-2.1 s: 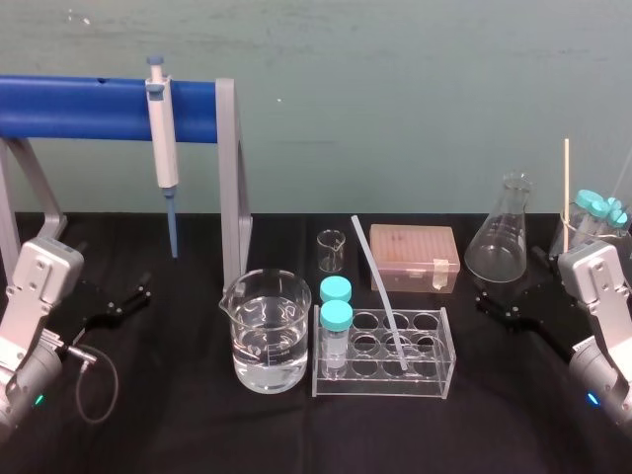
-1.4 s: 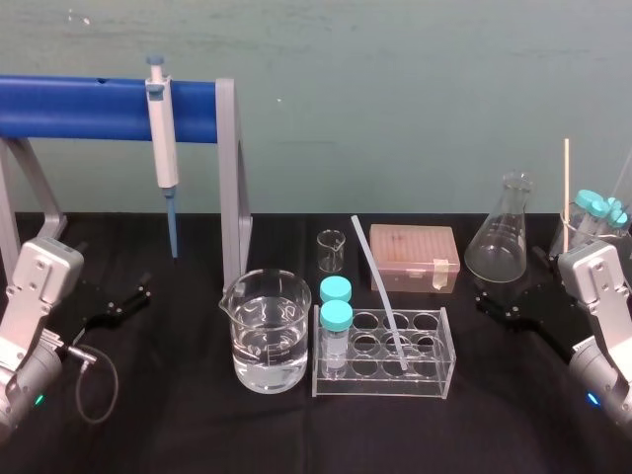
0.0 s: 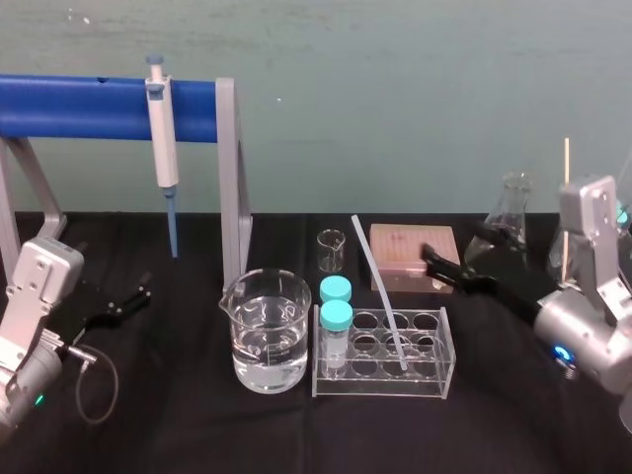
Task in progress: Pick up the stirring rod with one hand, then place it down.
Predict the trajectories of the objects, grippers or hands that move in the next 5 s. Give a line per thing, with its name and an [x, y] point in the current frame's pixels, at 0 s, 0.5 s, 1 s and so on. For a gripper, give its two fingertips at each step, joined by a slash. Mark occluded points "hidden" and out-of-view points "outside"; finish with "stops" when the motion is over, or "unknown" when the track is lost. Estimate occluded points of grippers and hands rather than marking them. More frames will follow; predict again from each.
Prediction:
translucent white stirring rod: [383, 293] [383, 293] [383, 293] [383, 293] [384, 293] [384, 292] [384, 287] [385, 278] [407, 248] [435, 213] [462, 178]
robot's right gripper: [422, 248]/[471, 227] [353, 236]/[397, 211] [326, 246]/[369, 223] [329, 252]/[373, 230] [331, 250]/[370, 231] [341, 245]/[360, 236] [352, 242]/[355, 240] [351, 230]/[355, 228] [364, 211]/[368, 209] [385, 170]/[390, 168] [445, 119]/[450, 117]

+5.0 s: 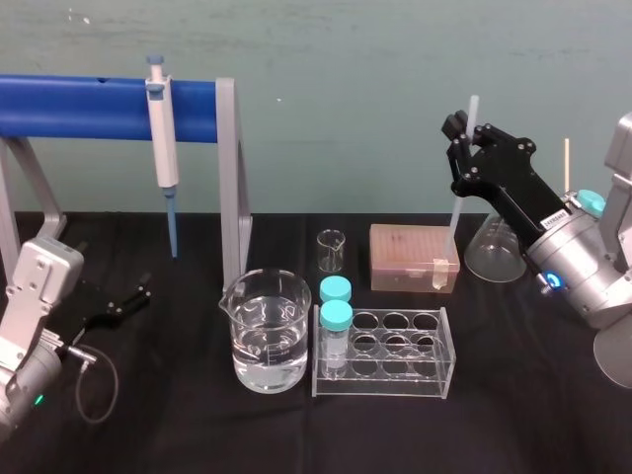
translucent white stirring rod: [462, 178] [461, 182] [460, 186] [459, 188] [459, 190] [458, 191] [458, 193] [455, 198] [438, 215] [421, 237] [408, 251]
robot's right gripper: [445, 119]/[450, 117] [444, 124]/[449, 122] [443, 128]/[447, 126] [441, 129]/[446, 127] [441, 131]/[446, 128] [439, 134]/[444, 131] [439, 136]/[444, 133] [439, 136]/[444, 134] [427, 147]/[432, 144] [391, 189]/[395, 186] [382, 195]/[385, 192]

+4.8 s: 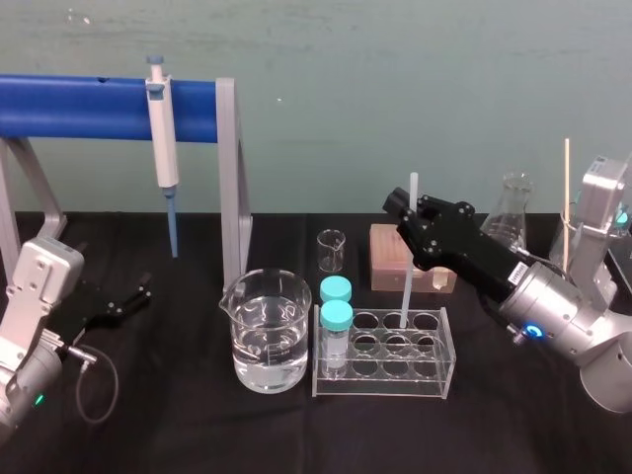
translucent white stirring rod: [411, 251] [404, 252] [402, 268] [400, 278] [399, 285] [399, 287] [389, 289] [389, 285] [404, 285] [413, 288] [422, 295]
robot's right gripper: [385, 199]/[388, 196] [377, 198]/[381, 195] [376, 218]/[380, 215] [375, 227]/[379, 224] [373, 236]/[376, 234] [374, 238]/[377, 235] [364, 240]/[380, 228] [354, 246]/[388, 222] [352, 248]/[391, 221] [356, 249]/[394, 223] [387, 252]/[428, 229]

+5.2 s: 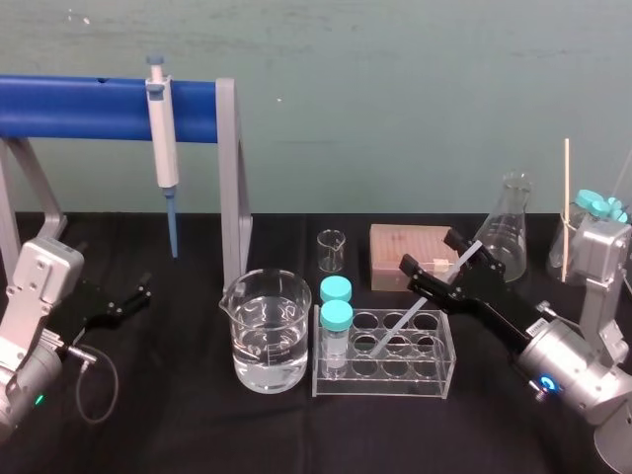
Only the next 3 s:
robot's right gripper: [401, 258]/[443, 236] [424, 268]/[467, 248] [502, 256]/[555, 242] [487, 262]/[540, 250] stops

